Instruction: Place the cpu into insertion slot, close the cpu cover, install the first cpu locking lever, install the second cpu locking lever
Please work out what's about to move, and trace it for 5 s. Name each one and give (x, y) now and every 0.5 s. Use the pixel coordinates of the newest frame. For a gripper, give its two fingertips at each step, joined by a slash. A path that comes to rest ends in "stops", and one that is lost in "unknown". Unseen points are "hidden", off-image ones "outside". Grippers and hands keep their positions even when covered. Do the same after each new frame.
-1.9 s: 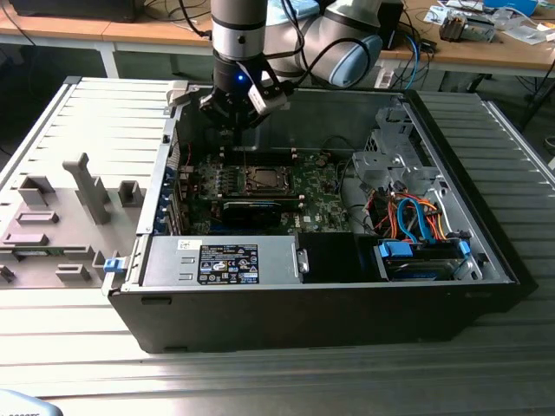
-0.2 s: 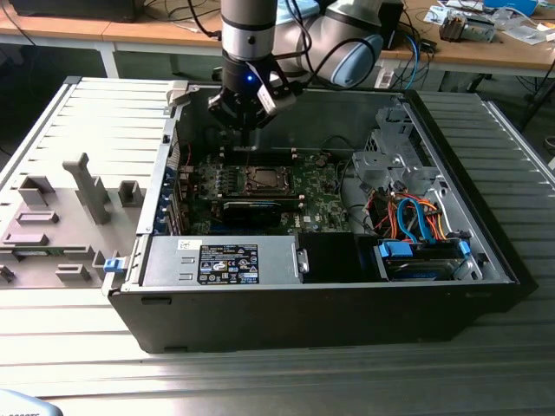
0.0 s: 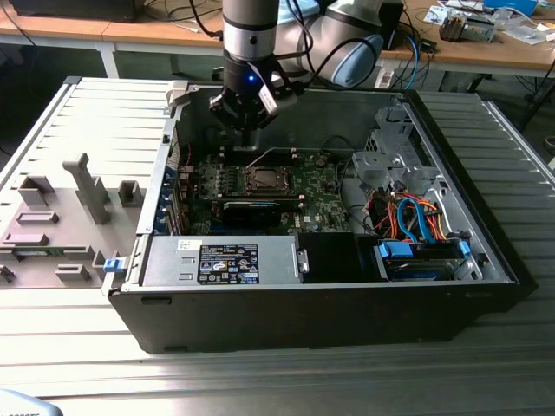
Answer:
gripper: (246, 146)/(246, 146) (249, 146)/(249, 146) (251, 146)/(250, 146) (251, 146)/(251, 146) (252, 146)/(251, 146) (254, 147)/(254, 147) (256, 148)/(256, 148) (256, 150)/(256, 150) stops

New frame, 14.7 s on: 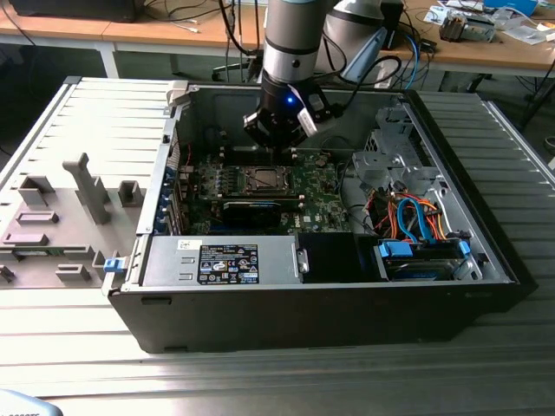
gripper: (276, 163)/(276, 163) (277, 162)/(276, 162) (277, 162)/(276, 162) (277, 162)/(276, 162) (277, 163)/(276, 163) (277, 167)/(277, 167) (277, 170)/(277, 170) (278, 175)/(277, 175) stops

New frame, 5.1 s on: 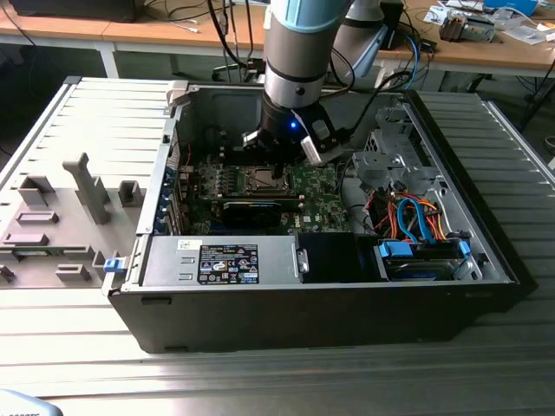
gripper: (278, 175)/(278, 175) (278, 170)/(277, 170) (278, 172)/(277, 172) (278, 177)/(277, 177) (275, 180)/(275, 180) (269, 182)/(269, 182) (265, 183)/(264, 183) (259, 185)/(259, 185) (252, 186)/(252, 186) (247, 188)/(247, 188) (247, 191)/(246, 191)

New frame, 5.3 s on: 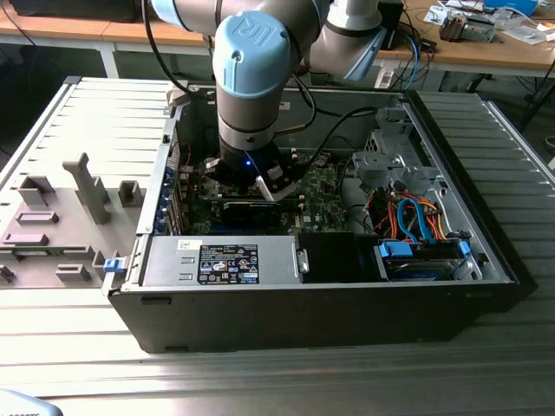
gripper: (245, 192)/(244, 192) (245, 189)/(244, 189) (245, 190)/(244, 190) (245, 184)/(244, 184) (244, 172)/(244, 172) (244, 173)/(244, 173) (245, 174)/(245, 174) (254, 174)/(254, 174) (254, 178)/(254, 178) (252, 184)/(251, 184) (246, 189)/(245, 189)

